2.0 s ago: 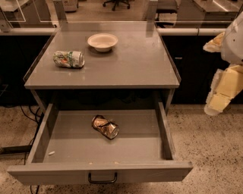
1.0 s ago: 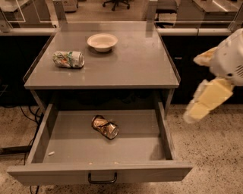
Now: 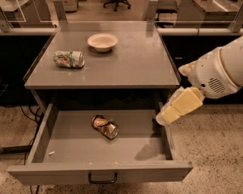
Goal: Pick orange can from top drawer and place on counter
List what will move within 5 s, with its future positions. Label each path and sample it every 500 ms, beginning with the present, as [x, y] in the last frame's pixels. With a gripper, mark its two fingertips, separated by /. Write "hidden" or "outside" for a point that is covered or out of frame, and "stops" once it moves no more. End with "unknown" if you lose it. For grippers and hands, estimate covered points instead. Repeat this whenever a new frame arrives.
white robot gripper with yellow fingers: [159, 121]/[179, 70] [143, 128]/[166, 79] [129, 132]/[154, 86] [119, 132]/[145, 91] [115, 130]/[140, 93] [112, 132]/[137, 94] [106, 135]/[132, 98] [103, 137]/[129, 102] [99, 139]/[125, 105] [96, 141]/[121, 108] [94, 143]/[118, 112]

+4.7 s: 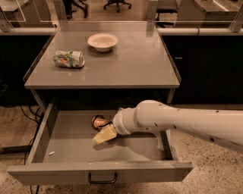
crushed orange can: [105, 127] [105, 127] [105, 127] [104, 127] [103, 128] [103, 128] [104, 126] [106, 123] [112, 120] [118, 114] [125, 105]
white robot gripper with yellow fingers: [95, 141]/[119, 109] [94, 144]/[118, 113] [96, 140]/[113, 118] [98, 134]/[108, 122] [98, 133]/[107, 122] [98, 133]/[107, 122] [99, 131]/[108, 120] [101, 127]/[110, 116] [107, 123]/[116, 112] [114, 117]/[122, 106] [121, 108]/[129, 96]

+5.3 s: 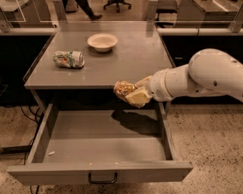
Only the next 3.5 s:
crushed orange can: [131, 94] [136, 74] [134, 64] [127, 60] [123, 61] [122, 63] stops
white robot gripper with yellow fingers: [126, 98]/[134, 85] [133, 77]/[141, 66] [131, 67]/[138, 56] [124, 62]/[131, 51] [120, 62]/[127, 52] [118, 63]/[125, 53] stops

